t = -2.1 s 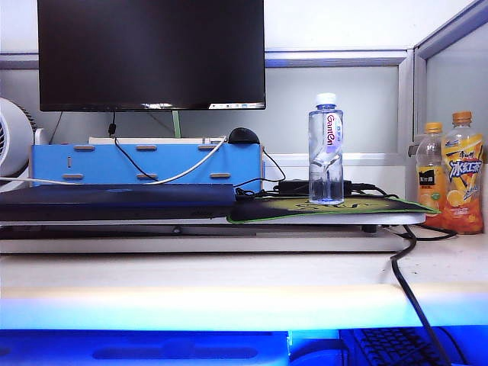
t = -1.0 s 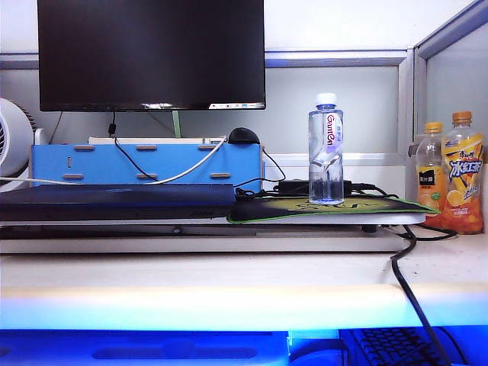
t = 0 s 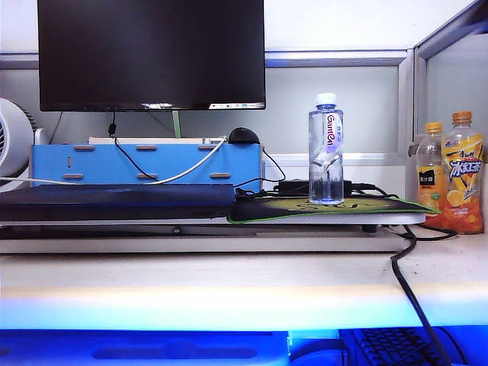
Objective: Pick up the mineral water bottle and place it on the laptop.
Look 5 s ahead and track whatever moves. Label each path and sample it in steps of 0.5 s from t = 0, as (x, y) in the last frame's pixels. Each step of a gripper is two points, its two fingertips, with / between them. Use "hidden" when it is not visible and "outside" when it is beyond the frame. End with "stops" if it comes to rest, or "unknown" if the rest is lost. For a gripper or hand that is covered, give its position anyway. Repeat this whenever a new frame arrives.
clear mineral water bottle: (326, 149) (326, 149) (326, 149) (326, 149) (326, 149) (326, 149) (329, 148) (278, 101) (195, 87) (169, 111) (166, 130)
robot's right gripper: (456, 20)/(467, 28) outside/(424, 32) (362, 91)/(416, 85) (311, 126)/(355, 121) (296, 140)/(337, 135) (293, 151)/(332, 145) (311, 149)/(329, 146) (253, 69)/(269, 70) (169, 70)/(186, 74) (145, 106)/(164, 108) (145, 128)/(164, 130)

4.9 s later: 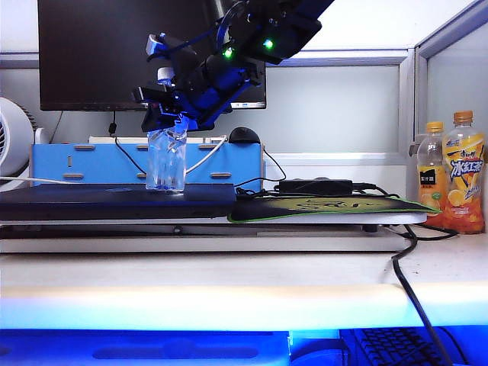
robot's right gripper: (145, 127)/(164, 129) (132, 110)/(173, 114) (130, 70)/(173, 76) outside outside outside outside outside outside outside outside

